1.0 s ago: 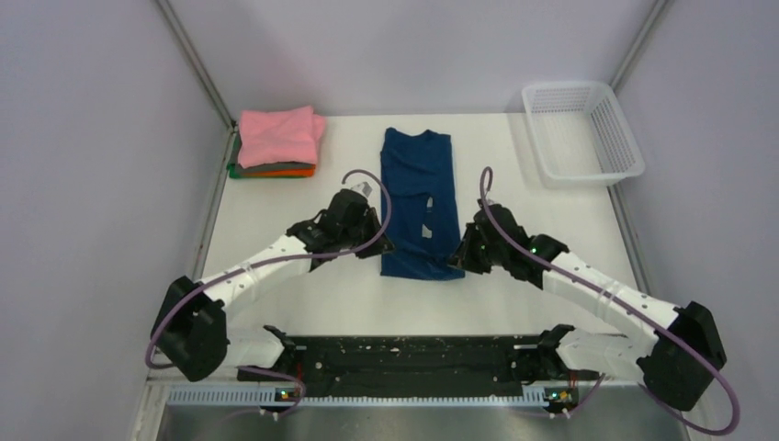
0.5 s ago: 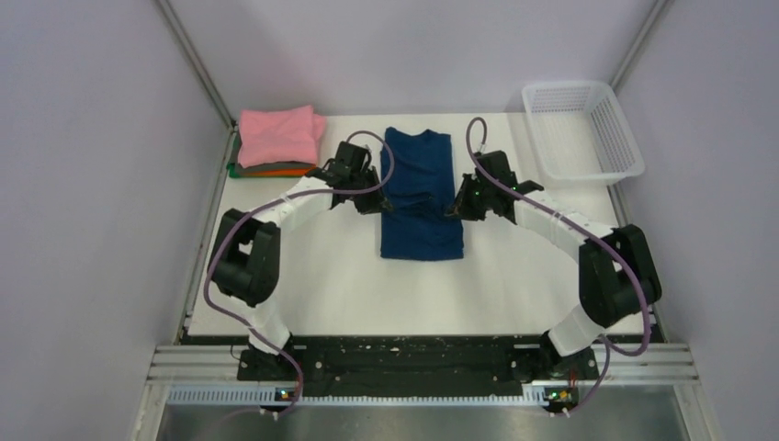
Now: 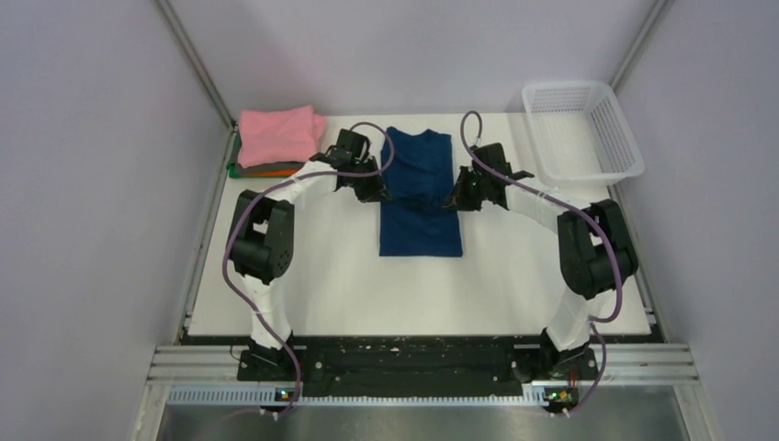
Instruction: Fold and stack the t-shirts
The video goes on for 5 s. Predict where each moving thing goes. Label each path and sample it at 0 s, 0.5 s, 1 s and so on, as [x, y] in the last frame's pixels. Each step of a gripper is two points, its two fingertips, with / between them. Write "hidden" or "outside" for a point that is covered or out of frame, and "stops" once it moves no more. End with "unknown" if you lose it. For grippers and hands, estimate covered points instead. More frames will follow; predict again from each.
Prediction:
navy blue t-shirt: [419, 194] [419, 194] [419, 194] [419, 194] [415, 204] [410, 238] [405, 232] [402, 222] [403, 210] stops
robot's left gripper: [390, 198]/[390, 198] [378, 195]/[403, 182] [366, 251]/[391, 238] [382, 253]/[389, 249] [383, 257]/[383, 257] [372, 289]/[372, 289] [365, 236]/[365, 236] [362, 195]/[362, 195] [371, 179]/[371, 179] [355, 181]/[382, 170] [365, 198]/[384, 192]
robot's right gripper: [445, 206]/[445, 206] [435, 192]/[458, 201] [449, 233]/[472, 243] [456, 250]/[465, 253] [457, 260]/[457, 260] [458, 299]/[458, 299] [455, 239]/[455, 239] [448, 198]/[448, 198] [448, 185]/[448, 185] [440, 176]/[461, 189] [454, 202]/[477, 214]

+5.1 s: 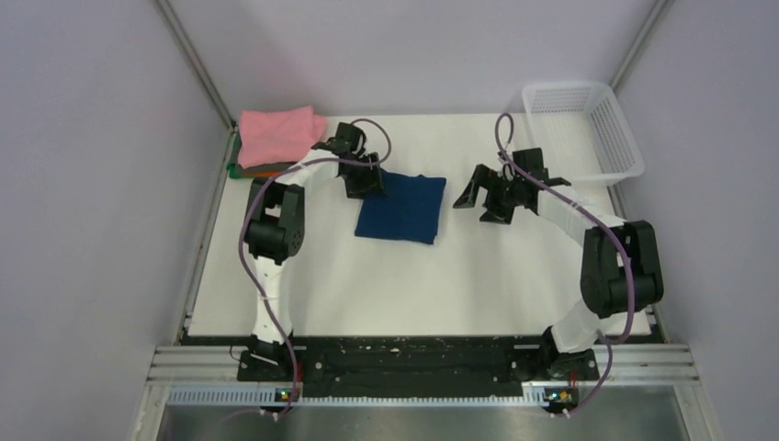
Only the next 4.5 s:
navy blue t-shirt: [402, 207] [393, 201] [349, 170] [313, 130] [300, 116] [290, 120] [280, 123] [281, 132] stops
robot's left gripper: [368, 198]/[385, 193] [369, 193]/[370, 193] [319, 147]/[319, 147] [307, 109]/[307, 109] [288, 88]/[289, 88] [267, 103]/[267, 103] [252, 106]/[253, 106] [229, 105]/[258, 102] [267, 119]/[302, 111] [309, 208]/[341, 198]
robot's right gripper: [456, 205]/[479, 217] [473, 209]/[499, 220] [482, 208]/[511, 217] [494, 203]/[522, 213] [493, 202]/[521, 213] [494, 200]/[521, 210] [495, 201]/[523, 212] [495, 203]/[523, 214] [496, 199]/[525, 210] [501, 213]/[530, 224]

